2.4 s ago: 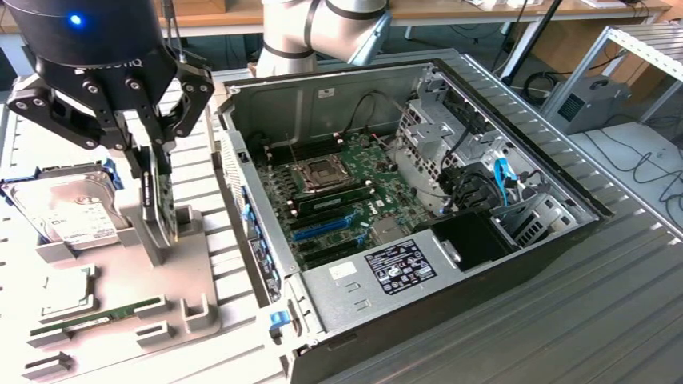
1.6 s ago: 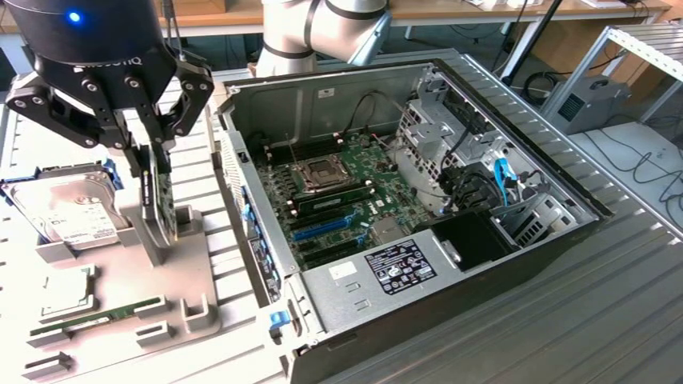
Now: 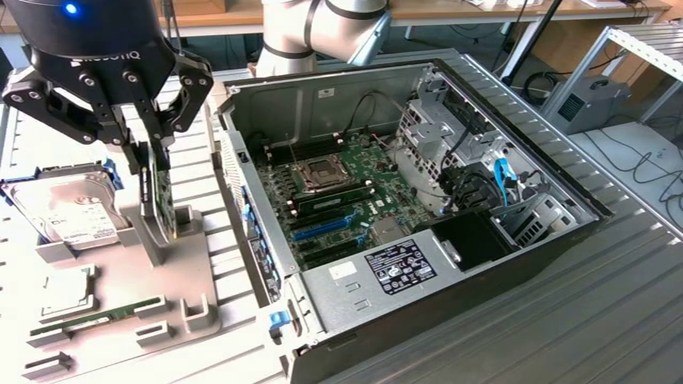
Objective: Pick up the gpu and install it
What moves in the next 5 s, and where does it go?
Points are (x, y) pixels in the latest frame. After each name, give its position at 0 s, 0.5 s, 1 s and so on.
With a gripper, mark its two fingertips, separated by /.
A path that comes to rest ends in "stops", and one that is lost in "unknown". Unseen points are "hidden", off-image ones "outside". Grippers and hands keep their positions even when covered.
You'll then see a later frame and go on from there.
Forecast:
green graphics card: (156, 180) (156, 179) (156, 178) (155, 176) (155, 175) (155, 174) (156, 174) (167, 172) (176, 170) stops
gripper: (163, 165)/(143, 168) (163, 164)/(143, 167) (162, 162)/(142, 166) (162, 161)/(142, 164) (161, 160)/(141, 163) (161, 159)/(141, 162) (161, 159)/(141, 162) (172, 157)/(152, 160) (184, 154)/(165, 157) stops

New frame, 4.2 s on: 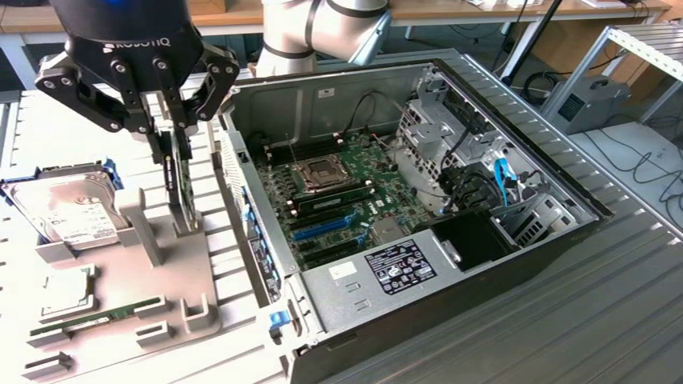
green graphics card: (179, 170) (181, 170) (182, 169) (184, 169) (186, 169) (187, 168) (189, 168) (190, 168) stops
gripper: (185, 154)/(166, 157) (186, 154)/(167, 157) (188, 154)/(169, 157) (189, 154)/(170, 156) (191, 153)/(172, 156) (193, 153)/(174, 156) (194, 153)/(175, 156) (196, 152)/(177, 155) (197, 152)/(179, 155) stops

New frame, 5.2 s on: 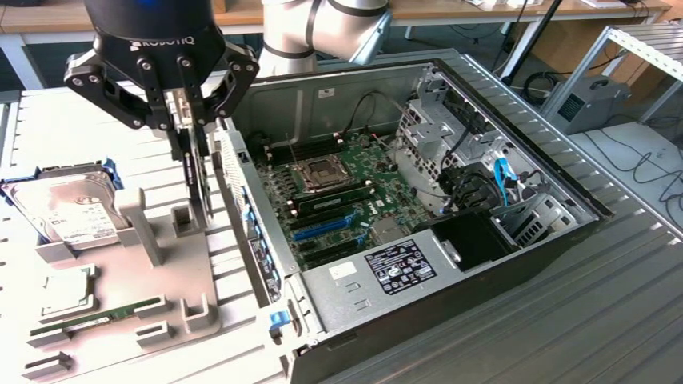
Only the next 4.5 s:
gripper: (202, 151)/(184, 154) (204, 151)/(185, 154) (205, 151)/(187, 154) (207, 151)/(188, 153) (208, 150)/(190, 153) (210, 150)/(192, 153) (211, 150)/(193, 153) stops

